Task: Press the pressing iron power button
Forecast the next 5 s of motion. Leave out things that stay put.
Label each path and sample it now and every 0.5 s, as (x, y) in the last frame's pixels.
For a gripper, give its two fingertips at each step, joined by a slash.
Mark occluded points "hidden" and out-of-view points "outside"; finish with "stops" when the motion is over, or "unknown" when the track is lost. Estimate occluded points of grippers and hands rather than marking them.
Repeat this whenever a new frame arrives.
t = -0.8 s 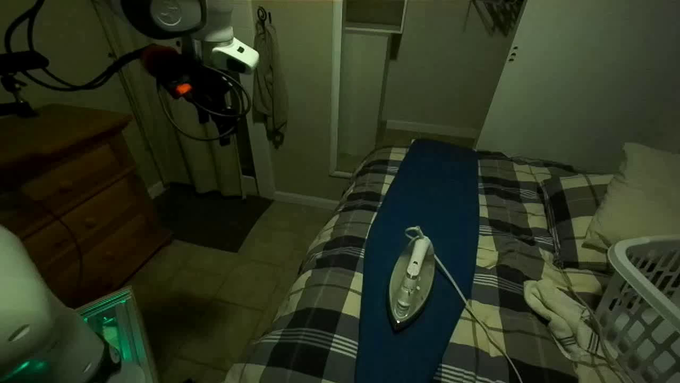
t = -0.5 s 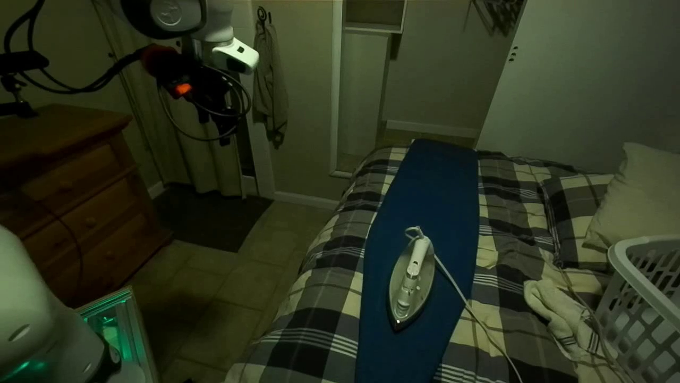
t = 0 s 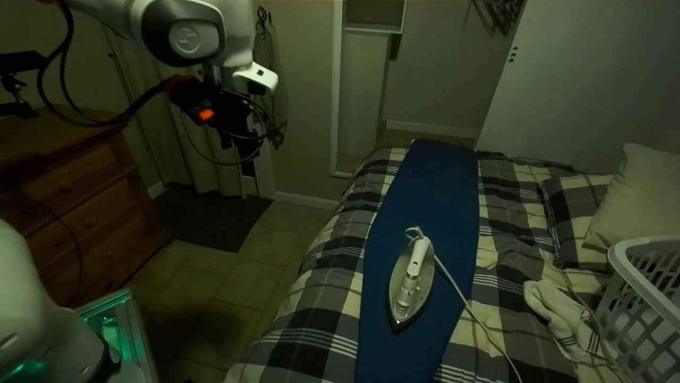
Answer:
gripper: (248, 167)/(229, 148) (304, 210)/(275, 200) (340, 239)/(306, 234) (342, 240)/(308, 234) (387, 260)/(353, 251) (413, 268)/(388, 260) (414, 269)/(406, 266) (405, 268)/(405, 268) (404, 270)/(404, 270) (412, 272)/(411, 272) (411, 271)/(411, 270)

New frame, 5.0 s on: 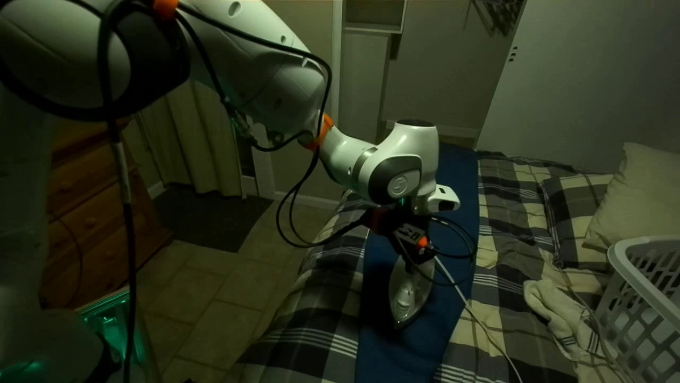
gripper: (411, 271)/(411, 270) (410, 270)/(410, 270) (407, 273)/(407, 273) (407, 273)/(406, 273) (406, 274)/(406, 274) (406, 275)/(405, 275) (406, 276)/(405, 276) (406, 276)/(406, 275) (408, 273)/(407, 273) (414, 267)/(410, 265) (426, 258)/(405, 247)

